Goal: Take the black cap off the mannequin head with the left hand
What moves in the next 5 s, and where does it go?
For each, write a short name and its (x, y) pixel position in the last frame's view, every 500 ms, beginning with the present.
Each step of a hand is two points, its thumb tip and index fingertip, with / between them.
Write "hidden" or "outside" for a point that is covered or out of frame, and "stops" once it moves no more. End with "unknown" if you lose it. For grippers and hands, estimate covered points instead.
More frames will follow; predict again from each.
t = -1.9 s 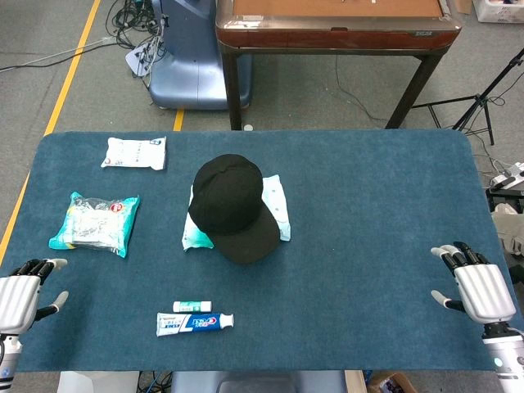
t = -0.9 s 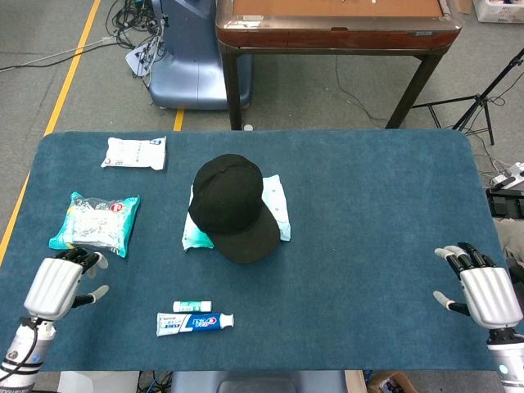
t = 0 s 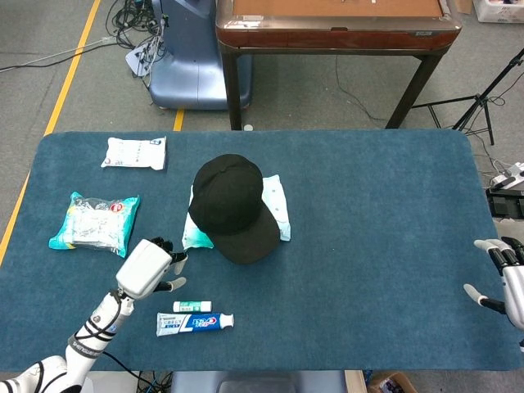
left robot hand: (184, 279)/(177, 273) (201, 274)/(193, 269) (211, 274)/(197, 273) (219, 272)/(205, 272) (226, 270)/(211, 270) (231, 266)/(215, 266) (238, 265)/(223, 265) (242, 264)/(227, 263) (241, 263)/(225, 260) (235, 259)/(221, 254) (230, 256)/(228, 239)
right robot hand: (465, 286)/(475, 242) (470, 286)/(481, 242) (470, 286)/(481, 242) (481, 285)/(495, 241) (494, 284)/(508, 241) (498, 284)/(515, 240) (501, 284)/(519, 240) (502, 284)/(522, 240) (502, 284)/(521, 240) (499, 284)/(517, 240) (497, 284)/(515, 241)

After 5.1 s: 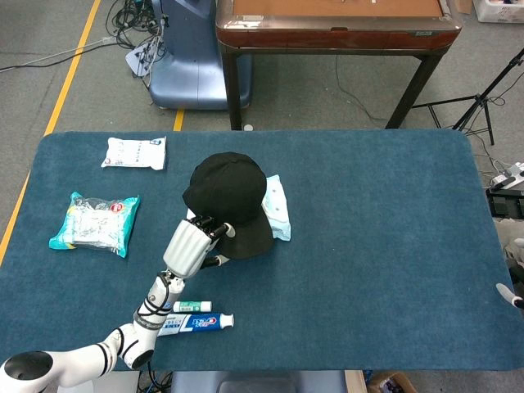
left robot hand: (230, 256)/(232, 235) (231, 259)/(233, 239) (232, 260)/(230, 246) (235, 261)/(232, 250) (235, 262)/(229, 254) (233, 261)/(228, 253) (233, 260)/(231, 249) (232, 258)/(238, 239) (232, 257)/(233, 246) (230, 255)/(230, 246) (220, 254)/(221, 245)

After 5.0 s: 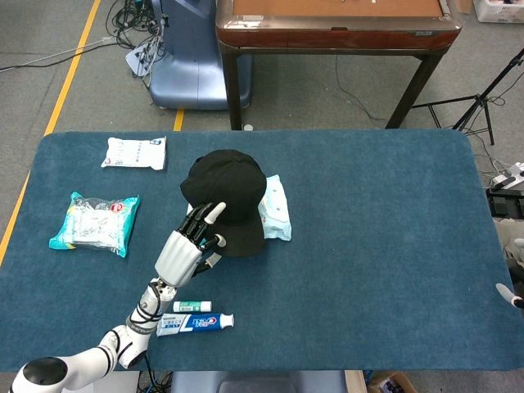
black baseball cap: (225, 202) (223, 202) (220, 202) (224, 205) (225, 204) (226, 202) (225, 201) (226, 202) (227, 198) (226, 189) (227, 181)
left robot hand: (220, 254)/(221, 245) (208, 251)/(209, 243) (196, 247)/(198, 238) (196, 246)/(198, 237) (199, 243)/(201, 233) (200, 239)/(202, 229) (198, 237)/(201, 227) (201, 235)/(203, 225) (206, 228)/(207, 219) (203, 212)/(204, 204) (196, 194)/(196, 187)

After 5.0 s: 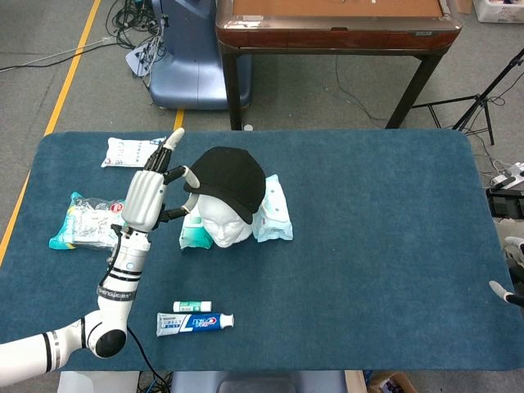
black baseball cap: (227, 181) (228, 174) (225, 166) (210, 157) (181, 157) (140, 175) (121, 186) (110, 211) (107, 209) (110, 185) (105, 221)
left robot hand: (196, 194)/(196, 187) (194, 180)/(193, 174) (185, 165)/(184, 158) (167, 152)/(165, 145) (144, 148)/(142, 142) (121, 152)/(118, 146) (109, 159)/(106, 154) (94, 188)/(92, 182) (90, 184)/(88, 178) (94, 165)/(92, 159) (83, 210)/(82, 204)
right robot hand: (490, 282)/(505, 239) (490, 282)/(506, 239) (489, 282)/(505, 239) (488, 282)/(503, 238) (487, 282)/(501, 239) (484, 282)/(498, 239) (483, 282)/(497, 239) (480, 282)/(492, 239) (478, 282)/(489, 239) (479, 282)/(491, 239) (475, 282)/(486, 240)

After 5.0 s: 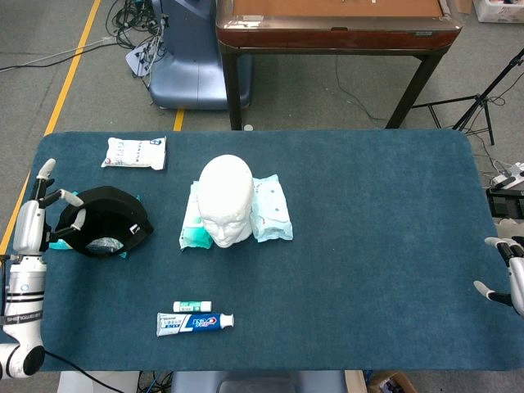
black baseball cap: (105, 221) (104, 223) (109, 244) (105, 258) (102, 277) (96, 295) (88, 304) (84, 307) (80, 315) (77, 320) (77, 320)
left robot hand: (83, 210)/(82, 204) (79, 227)/(78, 220) (85, 263)/(85, 256) (75, 289)/(75, 281) (65, 312)/(66, 303) (51, 329)/(54, 319) (38, 334)/(42, 323) (29, 338)/(24, 288) (16, 335)/(5, 277) (23, 321)/(16, 270) (55, 303)/(52, 263)
right robot hand: (475, 282)/(486, 240) (474, 282)/(485, 240) (473, 282)/(484, 240) (473, 282)/(483, 240) (470, 282)/(480, 241) (471, 282)/(480, 241) (470, 282)/(480, 241) (470, 282)/(480, 241) (470, 283)/(479, 241) (467, 285)/(475, 242) (461, 288)/(468, 245)

